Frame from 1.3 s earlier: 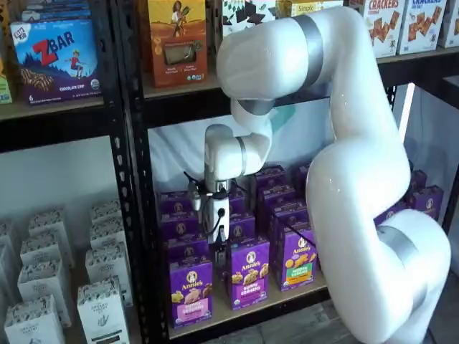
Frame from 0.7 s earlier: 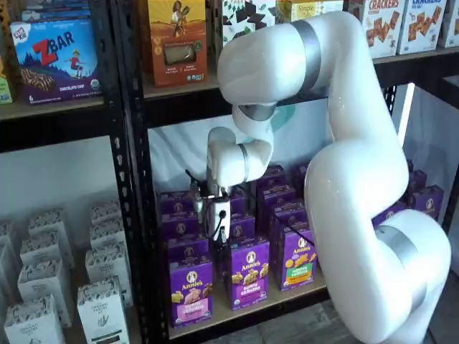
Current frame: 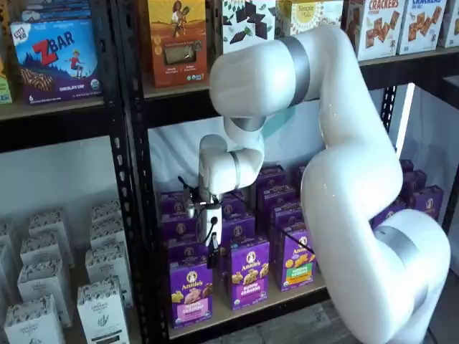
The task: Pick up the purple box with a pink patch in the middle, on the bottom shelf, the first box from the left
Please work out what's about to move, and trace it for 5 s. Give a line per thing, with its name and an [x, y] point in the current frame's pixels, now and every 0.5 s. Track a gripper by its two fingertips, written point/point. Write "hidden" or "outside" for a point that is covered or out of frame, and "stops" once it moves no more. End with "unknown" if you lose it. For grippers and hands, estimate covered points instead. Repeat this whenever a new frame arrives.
robot gripper: [213, 268]/[207, 252] [210, 272]/[204, 255] [208, 275]/[202, 258] [207, 280]/[201, 263] [206, 284]/[200, 267] [205, 287]/[199, 270] [203, 289]/[198, 271] [203, 289]/[197, 272] [202, 288]/[198, 276] [202, 287]/[199, 277] [204, 285]/[201, 276]

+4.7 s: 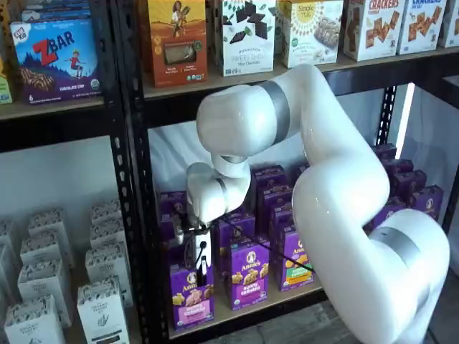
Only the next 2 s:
purple Annie's box with pink patch: [192, 295] [196, 293] [203, 289] [212, 278] [218, 270]
robot gripper: [202, 286]/[199, 277] [206, 284]/[203, 276] [213, 280]/[209, 271] [223, 268]/[220, 260] [229, 259]/[226, 252]

